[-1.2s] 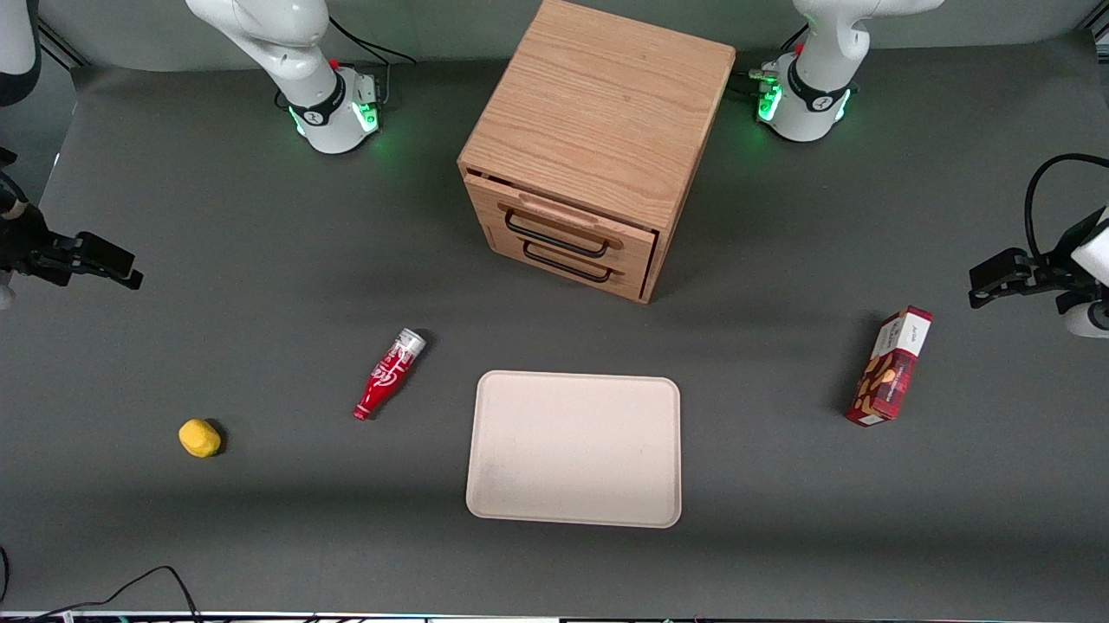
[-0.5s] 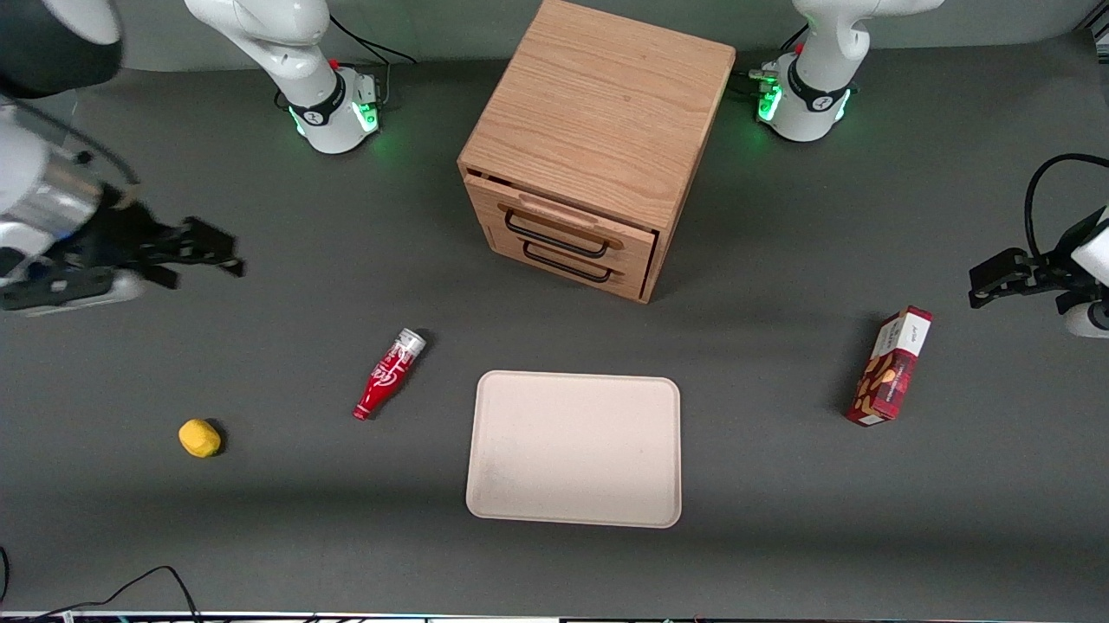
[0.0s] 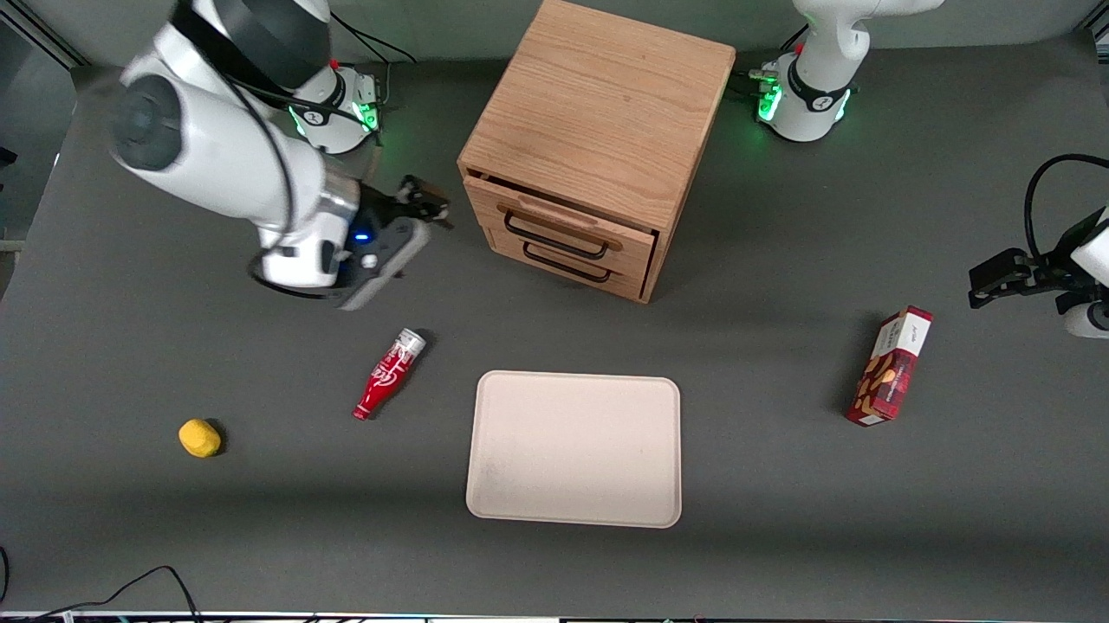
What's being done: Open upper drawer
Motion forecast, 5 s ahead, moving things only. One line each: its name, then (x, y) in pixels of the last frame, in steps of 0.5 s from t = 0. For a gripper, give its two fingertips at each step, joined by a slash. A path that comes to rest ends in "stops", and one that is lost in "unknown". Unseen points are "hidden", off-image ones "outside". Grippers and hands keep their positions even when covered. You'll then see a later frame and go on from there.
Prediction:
wooden upper drawer with black handle: (587, 161) (587, 161) (587, 161) (587, 161) (578, 183) (566, 211) (554, 239) (545, 259) (534, 279) stops
gripper: (399, 271)/(445, 226) (500, 271)/(531, 220) (529, 280)/(555, 230) (532, 291)/(557, 242) (518, 312)/(544, 263) (495, 341)/(525, 293) (480, 368)/(511, 320) (467, 389)/(501, 341) (447, 410)/(485, 363) stops

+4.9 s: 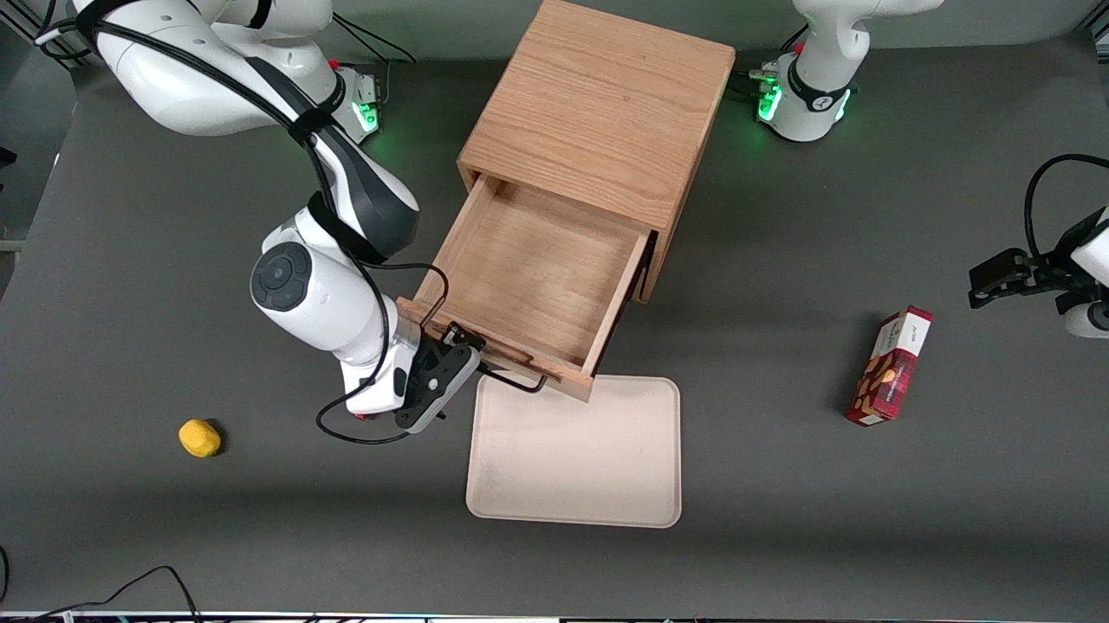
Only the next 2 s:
gripper: (444, 414)/(483, 369) (461, 395)/(498, 349) (447, 385)/(486, 337) (221, 310)/(282, 276) (116, 227)/(178, 232)

